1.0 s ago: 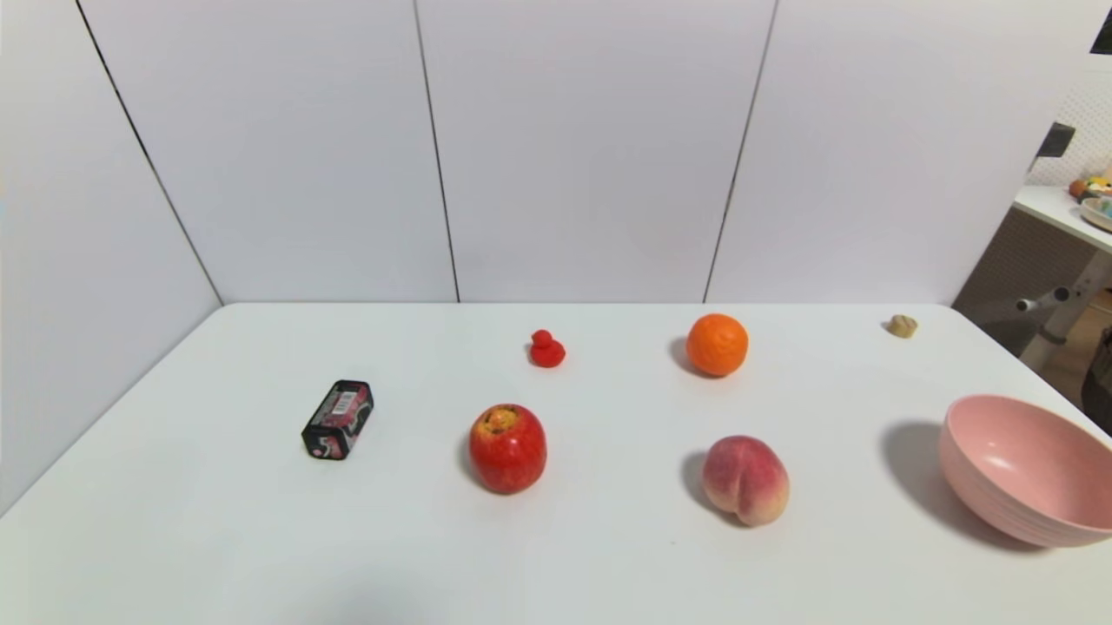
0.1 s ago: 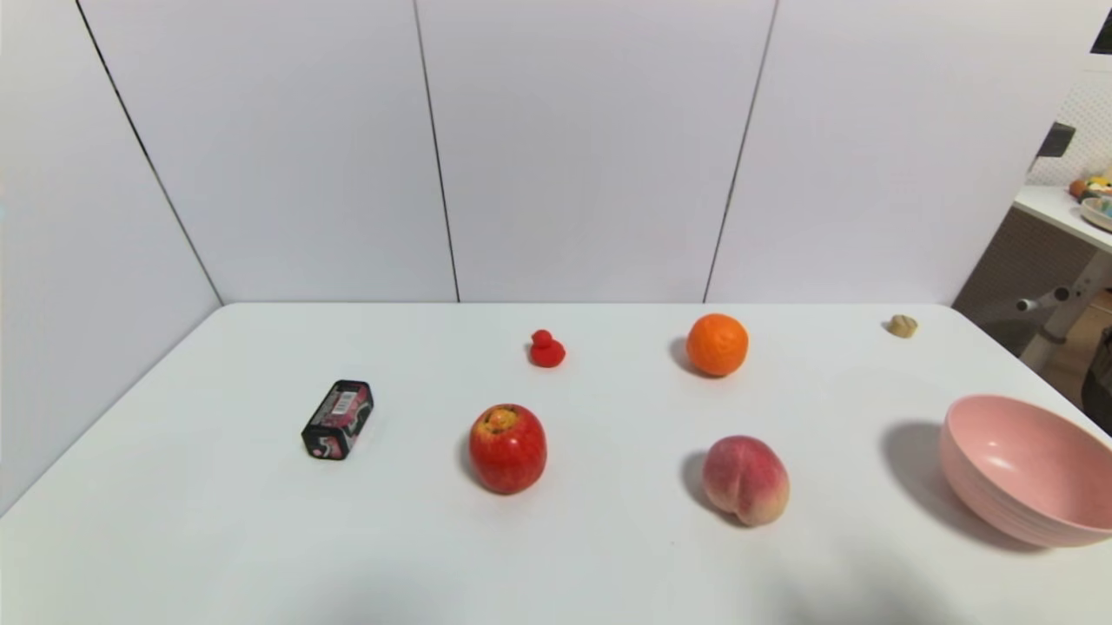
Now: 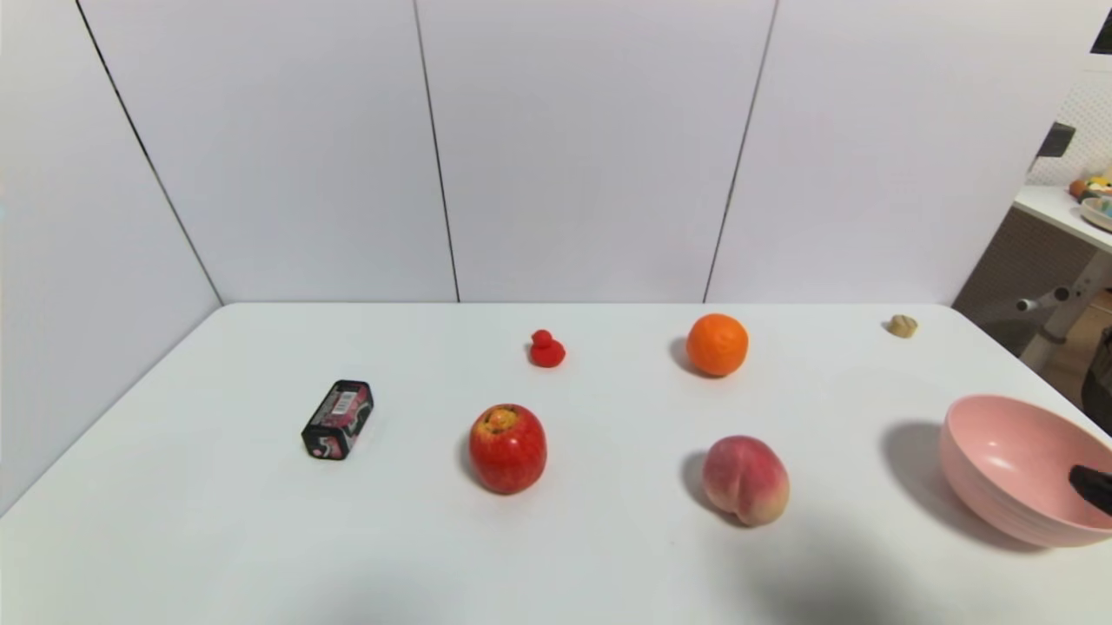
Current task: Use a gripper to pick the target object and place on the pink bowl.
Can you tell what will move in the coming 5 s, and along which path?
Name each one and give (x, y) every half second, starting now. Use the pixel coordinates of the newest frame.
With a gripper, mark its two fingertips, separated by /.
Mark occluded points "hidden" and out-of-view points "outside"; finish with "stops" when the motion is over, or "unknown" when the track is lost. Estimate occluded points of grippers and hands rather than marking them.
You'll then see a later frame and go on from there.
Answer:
pink peach: (745, 479) (745, 479) (745, 479) (745, 479) (745, 479) (746, 479) (755, 475) (849, 418) (957, 352) (1022, 340) (1039, 389)
black gripper: (1070, 472)/(1110, 608) (909, 410)/(883, 524) (810, 434)/(759, 521) (795, 435)/(744, 513) (780, 436)/(728, 504) (766, 438)/(715, 496) (769, 444)/(726, 490) (858, 392)/(818, 429) (960, 331)/(921, 359) (1021, 320)/(983, 342) (1034, 365)/(998, 388)

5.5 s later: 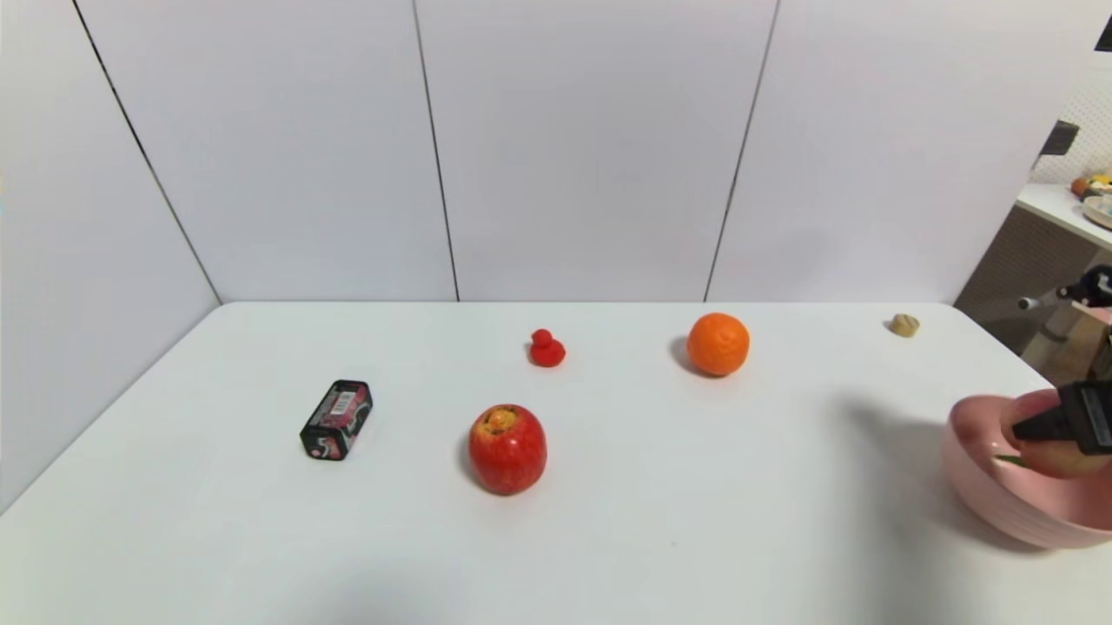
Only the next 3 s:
pink peach: (1055, 434) (1031, 448) (1011, 460) stops
black gripper: (1046, 408)/(1011, 431) (1055, 392)/(1006, 421) (1063, 379)/(1001, 413) outside outside outside outside

